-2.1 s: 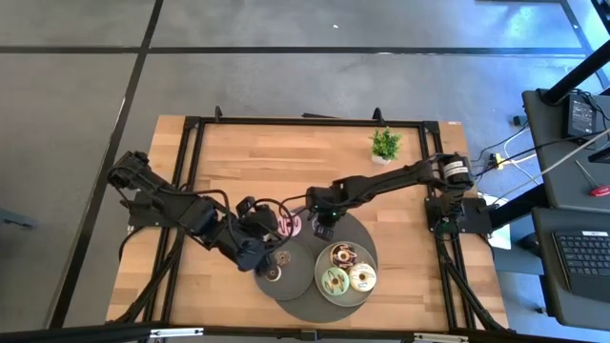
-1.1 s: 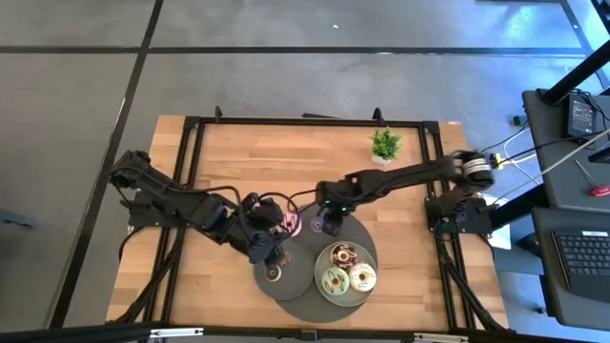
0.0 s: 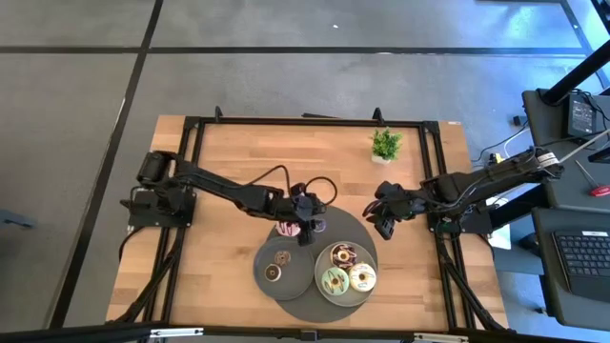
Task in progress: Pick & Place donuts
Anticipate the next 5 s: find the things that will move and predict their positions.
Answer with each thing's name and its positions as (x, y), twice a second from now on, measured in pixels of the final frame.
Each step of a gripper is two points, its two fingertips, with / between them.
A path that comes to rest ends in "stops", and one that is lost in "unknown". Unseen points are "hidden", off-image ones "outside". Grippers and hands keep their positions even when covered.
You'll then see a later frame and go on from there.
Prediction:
robot's left gripper: (320, 212)/(322, 222) (317, 220)/(319, 227) (317, 222)/(317, 224) (320, 232)/(320, 232) (298, 269)/(298, 269) (290, 265)/(290, 265) (294, 271)/(294, 271) (293, 272)/(292, 273) (292, 272)/(292, 273) (290, 267)/(290, 271) (291, 258)/(291, 263)

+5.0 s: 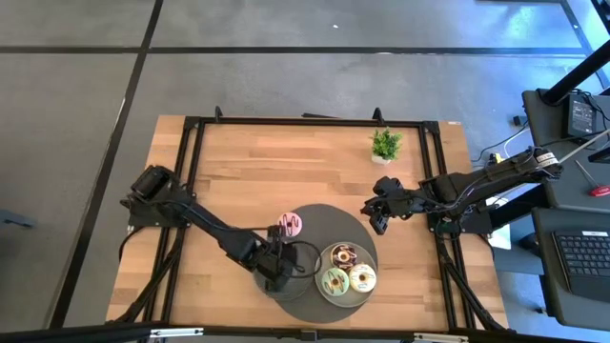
large pink donut: (289, 225) (289, 225) hidden (289, 225) (288, 225) (291, 222) (309, 210) (327, 197) (330, 192) (331, 194) (334, 199)
robot's left gripper: (291, 258)/(291, 263) (293, 244)/(294, 249) (290, 215)/(297, 223) (286, 210)/(294, 218) (282, 212)/(289, 218) (284, 217)/(287, 220) (296, 210)/(297, 211) (323, 192)/(323, 192) (327, 184)/(327, 184) (331, 191)/(331, 192) (337, 198)/(338, 198)
robot's right gripper: (361, 211)/(365, 204) (362, 211)/(366, 204) (362, 211)/(366, 204) (361, 211)/(365, 204) (361, 211)/(365, 204) (361, 211)/(365, 204) (359, 212)/(363, 205) (347, 209)/(350, 195) (342, 204)/(347, 188) (337, 204)/(342, 191) (339, 199)/(341, 193)

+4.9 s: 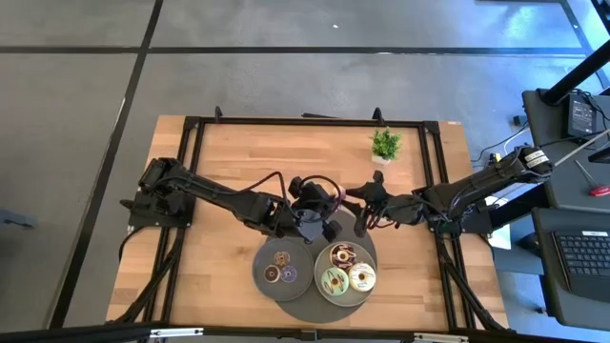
large pink donut: (335, 199) (334, 199) (341, 233) (352, 263) (353, 272) (349, 271) stops
robot's left gripper: (337, 198)/(337, 198) (337, 198)/(338, 199) (316, 190)/(322, 197) (304, 192)/(310, 200) (303, 196)/(309, 204) (303, 198)/(309, 207) (302, 201)/(308, 209) (302, 201)/(308, 209) (296, 198)/(301, 208) (285, 200)/(290, 210) (286, 238)/(282, 249)
robot's right gripper: (338, 200)/(342, 192) (340, 196)/(340, 196) (341, 208)/(341, 206) (358, 259)/(358, 258) (357, 263)/(357, 261) (351, 266)/(351, 264) (350, 265)/(351, 263) (351, 269)/(354, 262) (352, 271)/(356, 262) (360, 245)/(363, 236) (376, 245)/(376, 235)

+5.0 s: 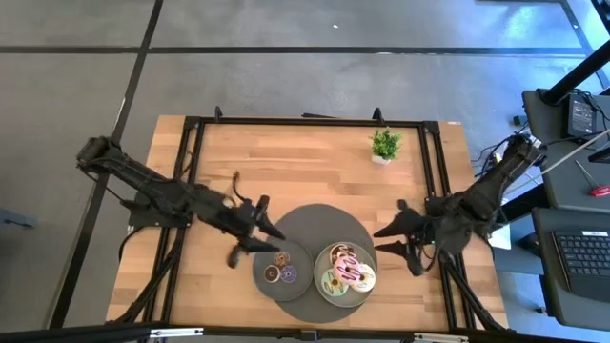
robot's left gripper: (286, 238)/(282, 249) (259, 189)/(257, 198) (245, 191)/(241, 199) (237, 188)/(234, 196) stops
robot's right gripper: (376, 245)/(376, 235) (389, 233)/(385, 224) (408, 226)/(402, 217) (412, 226)/(406, 217) (411, 221)/(406, 212) (398, 224)/(393, 215) (383, 198)/(382, 190) (382, 193)/(382, 184) stops

